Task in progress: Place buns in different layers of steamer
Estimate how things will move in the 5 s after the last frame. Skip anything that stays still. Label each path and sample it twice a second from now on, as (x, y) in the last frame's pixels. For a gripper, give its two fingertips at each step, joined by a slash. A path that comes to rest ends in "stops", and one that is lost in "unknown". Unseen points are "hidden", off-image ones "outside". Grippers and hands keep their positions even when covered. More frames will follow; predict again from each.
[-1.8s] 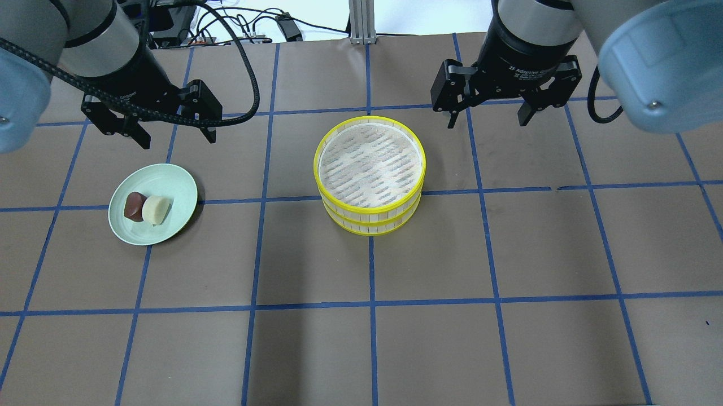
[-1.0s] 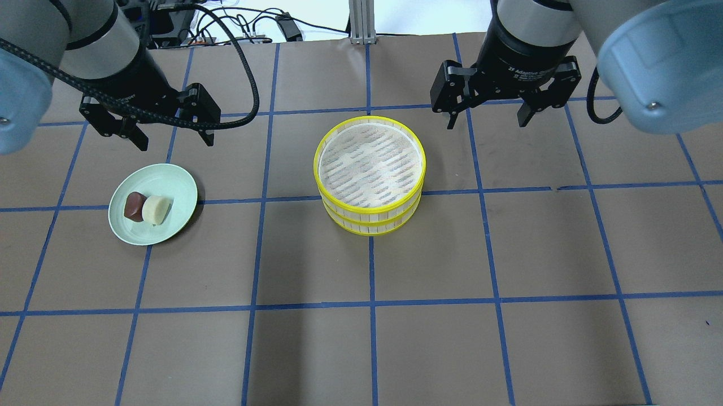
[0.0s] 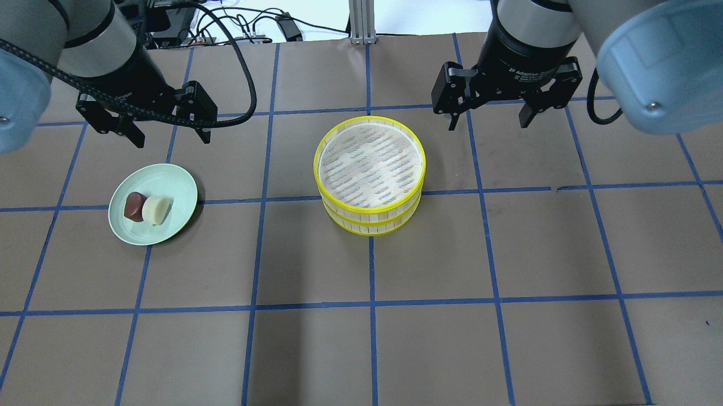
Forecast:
yellow-rimmed steamer tray: (369, 169) (369, 169) (369, 169) (369, 169) (369, 169) (371, 169) (375, 166) (380, 164) (416, 165) (464, 167) (511, 169)
robot's left gripper: (146, 143)/(206, 139) (108, 143)/(168, 139) (92, 156)/(147, 150) (96, 165)/(142, 164) (123, 182)/(163, 181) (138, 189)/(170, 189) (140, 191)/(171, 192) (143, 195)/(174, 195) stops
robot's right gripper: (453, 124)/(518, 122) (453, 124)/(518, 122) (451, 129)/(516, 127) (437, 166)/(493, 164) (413, 157)/(458, 157) (409, 166)/(440, 167) (421, 171)/(426, 171) (430, 163)/(434, 163) (494, 154)/(499, 153) (586, 152)/(591, 151) (595, 154)/(600, 153)

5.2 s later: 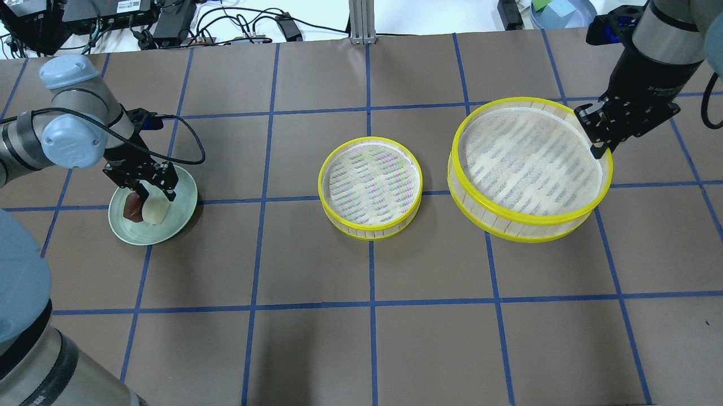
yellow-rimmed steamer tray: (529, 169) (529, 169) (529, 169) (529, 169) (529, 169) (529, 169) (529, 169) (529, 169) (529, 169) (528, 169) (499, 163)
white bun: (156, 209) (156, 210) (162, 190) (212, 165) (273, 141) (317, 150) (360, 160) (356, 167) stops
robot's left gripper: (146, 198)/(174, 198) (154, 202)/(163, 202) (162, 185)/(166, 185) (198, 150)/(201, 150) (273, 130)/(275, 129) (338, 134)/(340, 133) (361, 145)/(363, 144) (358, 158)/(371, 150) (331, 152)/(367, 134) (245, 122)/(284, 112) (145, 120)/(186, 120)
robot's right gripper: (595, 154)/(600, 153) (595, 154)/(600, 153) (594, 154)/(599, 153) (595, 154)/(599, 153) (594, 154)/(599, 153) (594, 153)/(599, 153) (594, 153)/(599, 153) (594, 153)/(599, 153) (594, 153)/(599, 153) (594, 153)/(599, 153) (578, 152)/(582, 151)

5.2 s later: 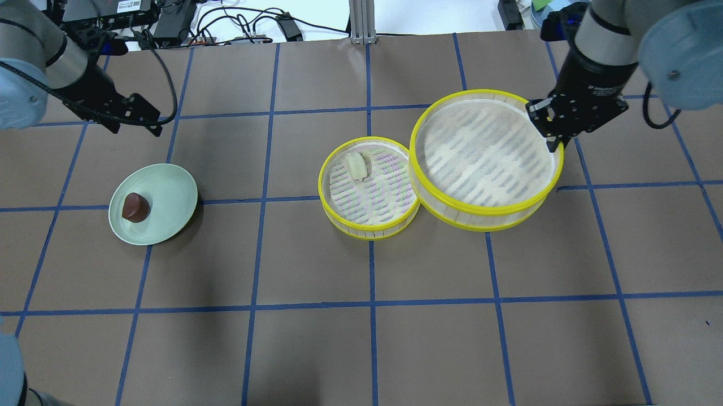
yellow-rimmed steamer tray: (486, 160) (386, 155) (367, 165) (366, 169) (366, 171) stops
brown bun: (134, 206) (134, 206) (134, 206) (134, 206) (134, 206) (134, 203) (136, 187) (159, 170) (191, 153) (237, 139) (304, 136)
robot's left gripper: (121, 131)/(160, 134) (114, 175)/(148, 180) (120, 192)/(152, 198) (125, 201)/(156, 206) (134, 206)/(153, 209) (138, 200)/(143, 201) (142, 185)/(147, 186) (161, 169)/(166, 169) (191, 147)/(196, 147) (238, 134)/(243, 133) (316, 131)/(321, 130)
robot's right gripper: (551, 147)/(555, 147) (443, 145)/(447, 145) (420, 157)/(424, 156) (421, 162)/(424, 162) (420, 165)/(424, 165) (422, 163)/(425, 163) (423, 163)/(427, 162) (423, 168)/(429, 167) (409, 161)/(445, 157) (424, 142)/(478, 137) (458, 155)/(521, 149)

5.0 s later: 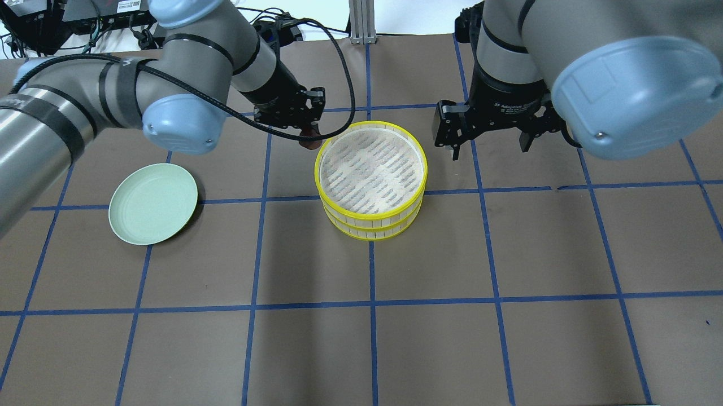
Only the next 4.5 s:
brown bun: (310, 135) (354, 147) (355, 152) (348, 150) stops
robot's left gripper: (321, 131)/(326, 130) (354, 140)/(360, 138) (337, 140)/(374, 129) (270, 133)/(315, 122) (205, 136)/(258, 132) (173, 146)/(232, 147) (181, 150)/(240, 150) stops

